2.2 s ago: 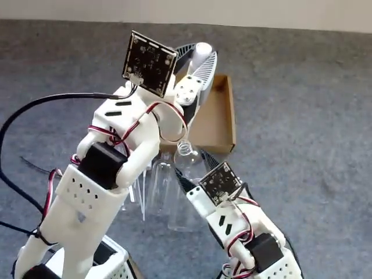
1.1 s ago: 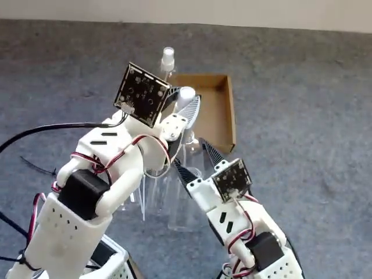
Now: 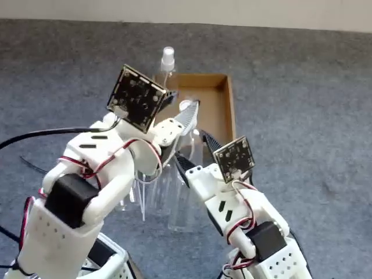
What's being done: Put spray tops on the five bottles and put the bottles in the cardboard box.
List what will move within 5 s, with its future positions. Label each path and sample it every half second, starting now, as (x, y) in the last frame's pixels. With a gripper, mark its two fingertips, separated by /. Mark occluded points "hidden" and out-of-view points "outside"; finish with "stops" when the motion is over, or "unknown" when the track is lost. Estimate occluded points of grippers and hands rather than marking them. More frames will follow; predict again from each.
white spray top with tube: (188, 122) (189, 125) (194, 125) (210, 113) (186, 90) (169, 87) (174, 86) (184, 77) (194, 69) (200, 67) (205, 67)
clear plastic bottle: (191, 153) (189, 153) (193, 152) (206, 143) (187, 123) (173, 119) (177, 114) (185, 102) (194, 90) (198, 87) (201, 87)
left gripper: (177, 92)/(199, 101) (170, 81)/(191, 90) (166, 85)/(186, 95) (133, 101)/(152, 109) (143, 133)/(162, 142) (156, 144)/(174, 154) (152, 142)/(170, 151) (146, 142)/(164, 149) (141, 141)/(158, 146) stops
right gripper: (175, 152)/(202, 130) (172, 146)/(202, 130) (176, 145)/(206, 131) (192, 135)/(225, 127) (172, 118)/(203, 110) (158, 118)/(187, 108) (163, 113)/(190, 104) (173, 99)/(198, 92) (183, 85)/(206, 80) (188, 82)/(211, 77) (191, 81)/(215, 77)

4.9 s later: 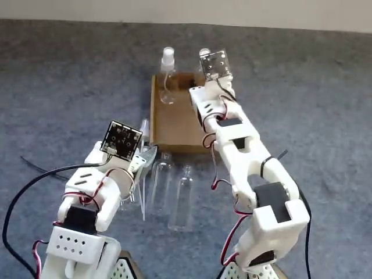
white spray top with tube: (203, 67) (213, 67) (227, 71) (230, 75) (231, 74) (232, 74) (233, 72) (246, 74) (258, 77) stops
clear plastic bottle: (201, 87) (204, 88) (206, 92) (205, 95) (206, 95) (206, 94) (208, 93) (227, 94) (250, 97) (266, 122) (251, 188)
right gripper: (191, 81)/(214, 77) (192, 80)/(221, 78) (192, 74)/(222, 71) (196, 88)/(224, 84) (199, 92)/(226, 88) (190, 95)/(217, 90) (193, 95)/(217, 95) (214, 94)/(237, 96) (238, 94)/(262, 98) (255, 116)/(279, 118) (238, 184)/(263, 180)

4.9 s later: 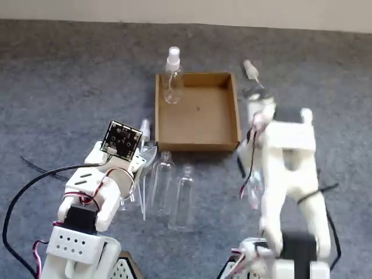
clear plastic bottle: (255, 182) (238, 208) (235, 208) stops
right gripper: (243, 176)/(267, 173) (223, 209)/(249, 200) (226, 187)/(255, 179) (247, 114)/(275, 105) (241, 84)/(265, 77) (244, 83)/(267, 77) (250, 85)/(270, 81) (262, 99)/(282, 97) (264, 136)/(286, 133) (262, 136)/(286, 133) (252, 101)/(274, 97)

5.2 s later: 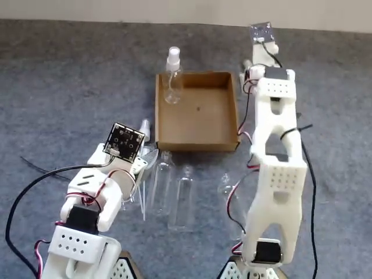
white spray top with tube: (256, 79) (256, 79) (258, 83) (273, 113) (281, 136) (251, 161) (203, 198) (206, 197) (208, 197) stops
left gripper: (141, 144)/(159, 149) (141, 144)/(159, 149) (141, 144)/(159, 149) (141, 144)/(159, 149) (141, 144)/(159, 149) (129, 142)/(148, 147) (108, 138)/(131, 142) (109, 139)/(131, 143) (110, 140)/(132, 144) (113, 143)/(134, 147) (132, 150)/(151, 157)
right gripper: (247, 84)/(267, 81) (245, 80)/(263, 76) (247, 81)/(261, 77) (260, 104)/(272, 101) (264, 124)/(276, 120) (233, 150)/(245, 144) (183, 186)/(196, 178) (192, 186)/(205, 179) (201, 186)/(214, 180) (209, 188)/(222, 183) (220, 196)/(233, 191)

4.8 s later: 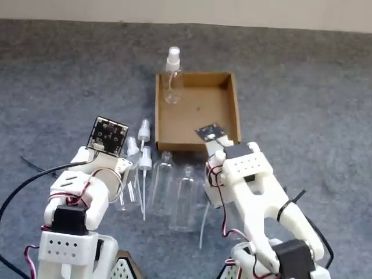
white spray top with tube: (211, 197) (211, 197) (211, 197) (211, 197) (211, 197) (211, 197) (210, 190) (210, 181) (183, 179) (139, 183) (95, 186)
clear plastic bottle: (234, 208) (251, 208) hidden hidden hidden hidden hidden hidden hidden hidden (296, 203)
left gripper: (121, 147)/(141, 152) (148, 155)/(164, 165) (183, 166)/(199, 177) (203, 169)/(220, 181) (207, 173)/(223, 184) (208, 175)/(221, 183) (210, 169)/(222, 176) (212, 160)/(224, 168) (185, 158)/(198, 164) (138, 160)/(152, 164) (91, 162)/(106, 164)
right gripper: (210, 194)/(223, 188) (235, 200)/(248, 196) (259, 184)/(273, 181) (266, 186)/(280, 183) (271, 187)/(285, 184) (271, 187)/(285, 184) (271, 187)/(285, 184) (271, 187)/(285, 184) (270, 185)/(284, 183) (267, 184)/(283, 183) (264, 182)/(281, 182)

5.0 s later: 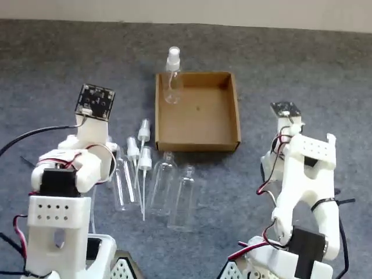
white spray top with tube: (95, 186) (96, 187) (98, 188) (98, 189) (98, 189) (98, 189) (98, 189) (98, 189) (98, 189) (98, 175) (97, 141)
clear plastic bottle: (296, 203) (296, 203) (296, 203) (300, 200) (305, 195) (310, 190) (311, 189) (311, 189) (311, 189) (293, 182) (249, 164)
left gripper: (91, 162)/(106, 164) (92, 164)/(108, 166) (94, 165)/(109, 167) (95, 166)/(109, 168) (95, 166)/(109, 168) (95, 166)/(109, 168) (95, 166)/(109, 168) (95, 166)/(109, 168) (95, 166)/(109, 168) (93, 150)/(109, 152) (88, 111)/(107, 112)
right gripper: (264, 182)/(281, 182) (263, 186)/(281, 186) (262, 190)/(281, 190) (266, 187)/(288, 187) (273, 178)/(298, 181) (280, 170)/(308, 174) (282, 172)/(316, 173) (285, 171)/(318, 168) (284, 175)/(313, 166) (268, 174)/(295, 163) (232, 163)/(260, 152)

